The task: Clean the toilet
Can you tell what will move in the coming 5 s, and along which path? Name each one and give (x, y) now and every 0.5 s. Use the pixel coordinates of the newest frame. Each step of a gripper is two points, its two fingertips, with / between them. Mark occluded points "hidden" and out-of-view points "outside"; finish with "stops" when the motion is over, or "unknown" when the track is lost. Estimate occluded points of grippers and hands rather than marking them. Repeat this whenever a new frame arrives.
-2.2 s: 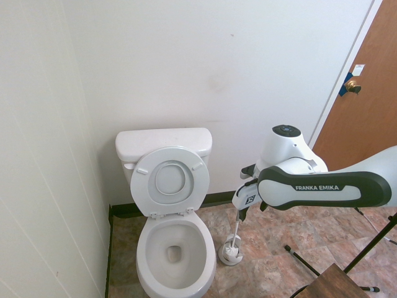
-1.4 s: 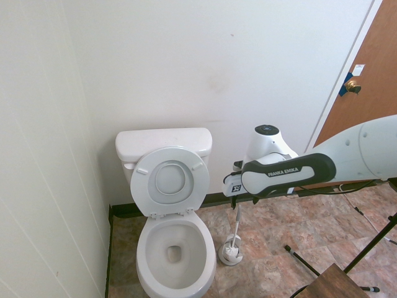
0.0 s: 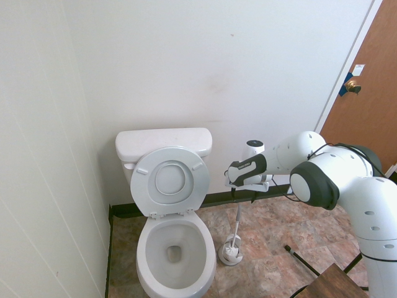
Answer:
white toilet brush: (235, 233) (235, 233) (235, 233) (235, 233) (235, 233) (235, 233) (235, 233) (235, 233) (236, 234) (240, 237) (245, 235)
robot gripper: (234, 201)/(252, 203) (230, 206)/(248, 208) (229, 210)/(245, 212) (228, 212)/(244, 213) (228, 213)/(243, 215) (230, 214)/(241, 215) (233, 214)/(240, 215) (236, 215)/(240, 215) (237, 217)/(241, 217) (241, 222)/(246, 221) (247, 220)/(252, 219)

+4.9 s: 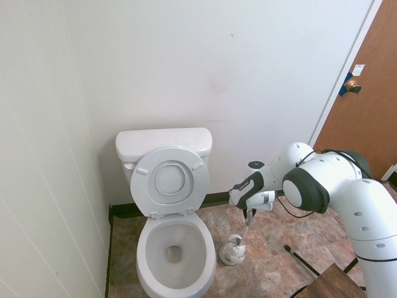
white toilet brush: (244, 235) (251, 231) (250, 216) (243, 203) (224, 198) (192, 212) (181, 223) (173, 229) (169, 232) (167, 236) (170, 242)
robot gripper: (246, 220)/(251, 219) (253, 215)/(258, 215) (254, 195)/(259, 195) (246, 183)/(252, 182) (228, 176)/(235, 176) (197, 192)/(203, 191) (184, 206)/(190, 205) (174, 215)/(180, 213) (167, 219)/(173, 217) (164, 226)/(170, 224) (168, 234)/(174, 232)

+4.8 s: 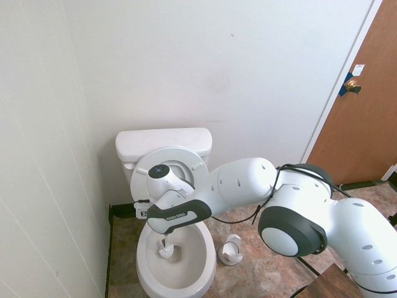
white toilet brush: (166, 238) (179, 246) (193, 237) (185, 225) (173, 224) (175, 224) (193, 205) (222, 193) (240, 198) (245, 209) (245, 219)
robot gripper: (163, 230)/(169, 228) (178, 237)/(185, 235) (194, 225)/(200, 222) (185, 211)/(192, 209) (172, 211)/(179, 209) (174, 210)/(180, 208) (193, 190)/(200, 188) (225, 176)/(232, 174) (243, 181)/(250, 179) (247, 192)/(253, 191) (247, 201)/(253, 201)

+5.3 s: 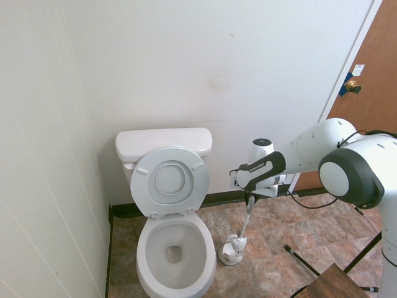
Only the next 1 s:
white toilet brush: (245, 225) (242, 230) (238, 233)
robot gripper: (247, 207)/(252, 206) (244, 212)/(249, 211) (240, 215)/(246, 214)

